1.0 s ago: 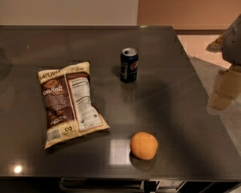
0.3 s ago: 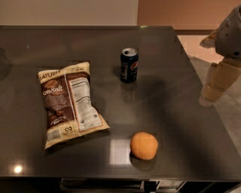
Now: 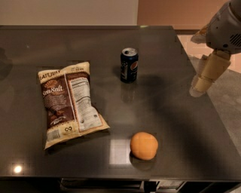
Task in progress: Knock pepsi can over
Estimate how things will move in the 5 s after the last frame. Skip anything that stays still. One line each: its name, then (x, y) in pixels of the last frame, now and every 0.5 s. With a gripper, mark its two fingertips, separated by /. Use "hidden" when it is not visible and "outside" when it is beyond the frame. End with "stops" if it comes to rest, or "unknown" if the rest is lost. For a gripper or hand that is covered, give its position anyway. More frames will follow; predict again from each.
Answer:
blue pepsi can: (129, 65) (129, 65) (129, 65) (129, 65) (129, 65) (129, 65) (129, 65) (130, 62) (131, 59) (137, 56) (142, 59)
robot gripper: (195, 93)/(192, 40) (175, 85)/(176, 37) (155, 82)/(161, 38) (143, 79)/(153, 41) (133, 77)/(146, 44) (128, 75)/(143, 45) (125, 71)/(137, 48) (128, 64)/(131, 55) (130, 61)/(132, 53) (135, 58)/(137, 51) (141, 62)/(142, 54)

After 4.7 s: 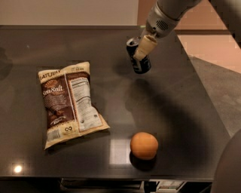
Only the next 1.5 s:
blue pepsi can: (139, 55) (144, 61) (150, 68) (154, 72)
robot gripper: (137, 57)/(138, 50) (143, 64)/(144, 56) (149, 70)/(149, 62) (153, 75)/(153, 66)

